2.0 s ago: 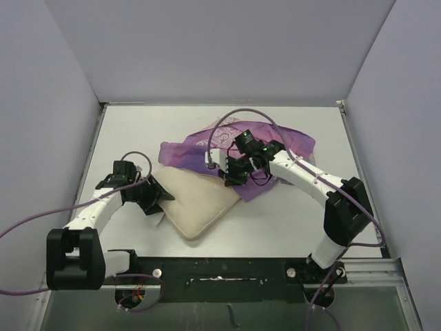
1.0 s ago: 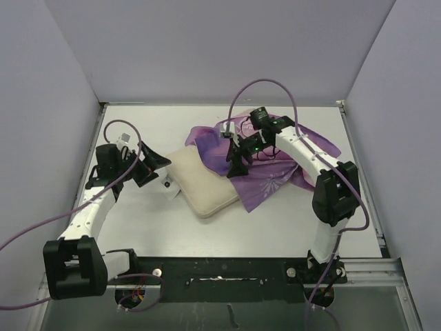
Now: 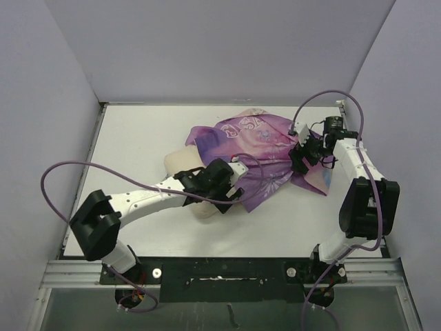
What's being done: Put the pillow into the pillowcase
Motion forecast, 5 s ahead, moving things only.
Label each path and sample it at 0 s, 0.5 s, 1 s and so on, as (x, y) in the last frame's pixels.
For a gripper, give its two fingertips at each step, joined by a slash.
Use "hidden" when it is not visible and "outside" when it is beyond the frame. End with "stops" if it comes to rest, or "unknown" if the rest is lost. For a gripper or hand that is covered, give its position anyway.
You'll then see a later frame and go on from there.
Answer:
cream pillow with bear print: (229, 165) (229, 165) (222, 156) (220, 148) (222, 143) (220, 142) (221, 144) (222, 149) (222, 151) stops
purple and pink pillowcase: (259, 154) (259, 154) (266, 143) (261, 132) (246, 126) (245, 123) (246, 122) (250, 128) (255, 132) (252, 126) (252, 126)
robot's left gripper: (212, 186)/(229, 204) (217, 194)/(219, 196) (207, 181)/(209, 182) (198, 156)/(199, 155) (206, 148)/(207, 147) (206, 147)/(207, 146) (201, 140)/(202, 139) (193, 148)/(194, 147) (194, 151)/(194, 150) (188, 145)/(192, 139) (175, 133)/(189, 131)
robot's right gripper: (292, 169)/(302, 155) (307, 169)/(319, 157) (317, 141)/(318, 140) (324, 107)/(344, 93) (264, 147)/(275, 129) (254, 121)/(261, 116) (214, 113)/(214, 111) (234, 117)/(234, 116) (200, 147)/(200, 145) (225, 131)/(226, 129) (222, 132)/(223, 131)

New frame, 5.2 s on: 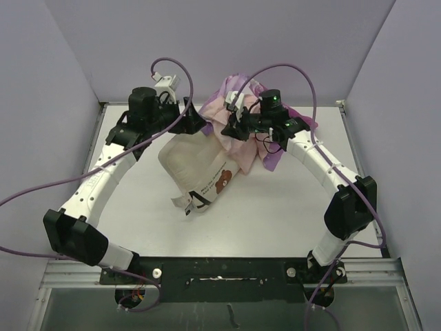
cream pillow with bear print: (218, 153) (223, 155) (246, 172) (252, 173) (251, 174) (249, 174) (238, 174) (238, 174) (236, 173) (232, 178) (229, 179)
purple and pink pillowcase: (252, 126) (247, 126) (243, 134) (243, 134) (243, 134) (241, 135) (233, 140) (232, 139) (236, 136) (253, 154) (271, 177)
robot's left gripper: (187, 120)/(205, 122) (192, 121)/(202, 121) (188, 147)/(198, 145) (200, 172)/(207, 168) (209, 176)/(216, 172) (211, 167)/(211, 166) (168, 164)/(172, 162) (174, 178)/(187, 169) (193, 203)/(208, 198) (191, 169)/(192, 168) (171, 153)/(187, 147)
robot's right gripper: (221, 132)/(222, 130) (221, 132)/(222, 130) (220, 133)/(220, 132) (213, 143)/(213, 142) (211, 146)/(211, 144) (211, 145)/(211, 144) (211, 158)/(211, 146) (245, 164)/(246, 140) (250, 163)/(251, 157) (239, 174)/(239, 173) (250, 170)/(251, 169)

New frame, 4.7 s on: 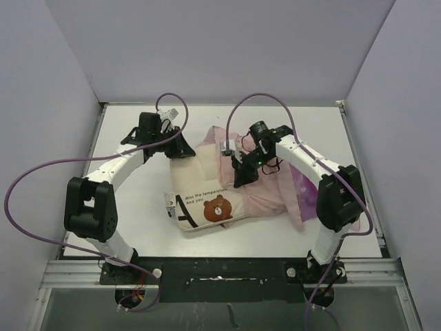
cream pillow with bear print: (229, 183) (230, 175) (231, 164) (233, 148) (233, 152) (247, 159) (254, 161) (256, 161) (248, 158) stops
purple and pink pillowcase: (273, 181) (269, 174) (264, 166) (258, 156) (252, 164) (272, 170) (284, 171) (286, 169) (284, 159) stops
robot's left gripper: (193, 153)/(195, 153) (155, 161)/(170, 150) (192, 195)/(198, 189) (203, 152)/(203, 152) (205, 166)/(206, 166) (196, 182)/(207, 183) (175, 167)/(189, 162) (207, 169)/(214, 165) (205, 171)/(206, 171) (198, 172)/(199, 171) (202, 173)/(202, 172)
robot's right gripper: (235, 186)/(235, 184) (242, 167)/(243, 166) (217, 163)/(217, 162) (210, 137)/(210, 136) (191, 173)/(191, 172) (242, 180)/(242, 164) (295, 160)/(312, 146) (307, 152)/(308, 151) (319, 96)/(322, 92) (272, 132)/(281, 110) (273, 187)/(283, 169)

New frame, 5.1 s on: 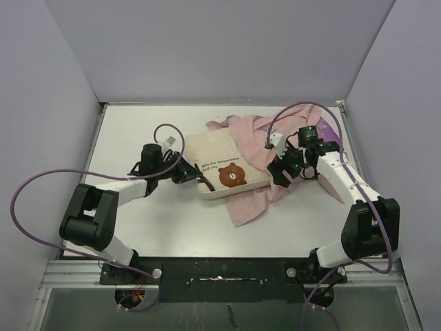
cream pillow with bear print: (247, 159) (239, 153) (233, 159) (242, 167) (245, 170) (246, 170) (249, 163) (214, 116) (204, 122) (210, 137) (222, 141)
purple and pink pillowcase: (283, 159) (272, 154) (266, 165) (281, 167) (282, 167) (282, 166) (285, 162) (244, 113) (223, 107) (222, 113) (233, 114)
robot's left gripper: (202, 174)/(202, 173) (200, 165)/(201, 165) (188, 150)/(188, 149) (199, 185)/(204, 185) (163, 161)/(178, 154) (190, 161)/(201, 150) (204, 150)/(205, 150) (185, 94)/(186, 95) (190, 143)/(190, 144) (194, 158)/(195, 159) (219, 166)/(219, 166)
robot's right gripper: (274, 183)/(284, 166) (232, 151)/(233, 150) (223, 160)/(224, 158) (229, 184)/(228, 180) (233, 146)/(239, 131) (231, 138)/(247, 130) (230, 128)/(231, 127) (206, 66)/(206, 66) (207, 129)/(207, 128) (223, 138)/(223, 136) (245, 143)/(245, 141)

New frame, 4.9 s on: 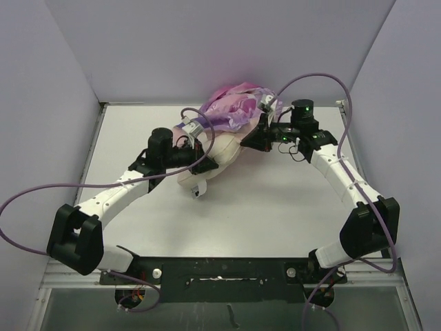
cream pillow with bear print: (222, 141) (224, 141) (228, 152) (227, 160) (227, 160) (227, 160) (228, 161) stops
purple and pink pillowcase: (233, 114) (236, 114) (236, 132) (241, 136) (241, 137) (236, 141) (236, 149) (238, 155) (239, 156) (240, 157) (241, 160)
robot's left gripper: (217, 164)/(218, 164) (218, 168)/(219, 168) (214, 182)/(216, 186) (201, 180)/(211, 185) (180, 195)/(192, 188) (189, 191)/(194, 189) (201, 192)/(204, 190) (183, 190)/(193, 187) (188, 200)/(192, 197) (194, 192)/(197, 189) (178, 190)/(187, 190)
robot's right gripper: (241, 142)/(241, 141) (243, 144)/(243, 143) (259, 172)/(258, 156) (237, 186)/(233, 164) (230, 176)/(232, 167) (230, 180)/(230, 178) (254, 217)/(253, 215) (236, 203)/(228, 184) (212, 184)/(212, 175) (202, 182)/(202, 181) (210, 190)/(210, 189)

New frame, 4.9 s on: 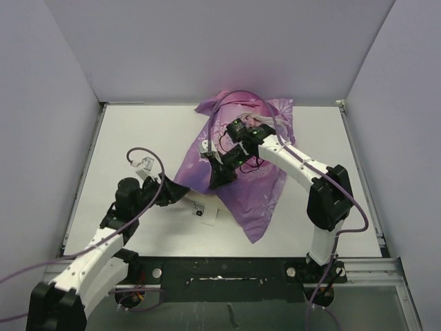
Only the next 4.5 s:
cream pillow with bear print: (230, 163) (232, 165) (233, 165) (233, 165) (232, 165) (227, 167) (225, 168) (225, 168) (227, 163) (240, 151)
purple and pink pillowcase: (241, 160) (241, 162) (241, 163) (241, 160) (242, 145) (239, 144) (237, 147) (237, 147) (239, 143) (234, 140)
robot's left gripper: (181, 190)/(189, 189) (181, 177)/(195, 185) (216, 177)/(223, 198) (225, 194)/(225, 195) (231, 137)/(231, 138) (225, 144)/(225, 145) (218, 163)/(218, 164) (219, 159)/(220, 160) (219, 164)/(219, 165) (242, 154)/(243, 155)
robot's right gripper: (210, 189)/(209, 187) (214, 197)/(211, 192) (244, 175)/(242, 167) (251, 176)/(250, 168) (276, 152)/(276, 142) (274, 174)/(273, 164) (257, 198)/(246, 180) (254, 228)/(237, 213) (244, 214)/(236, 204) (258, 137)/(258, 134)

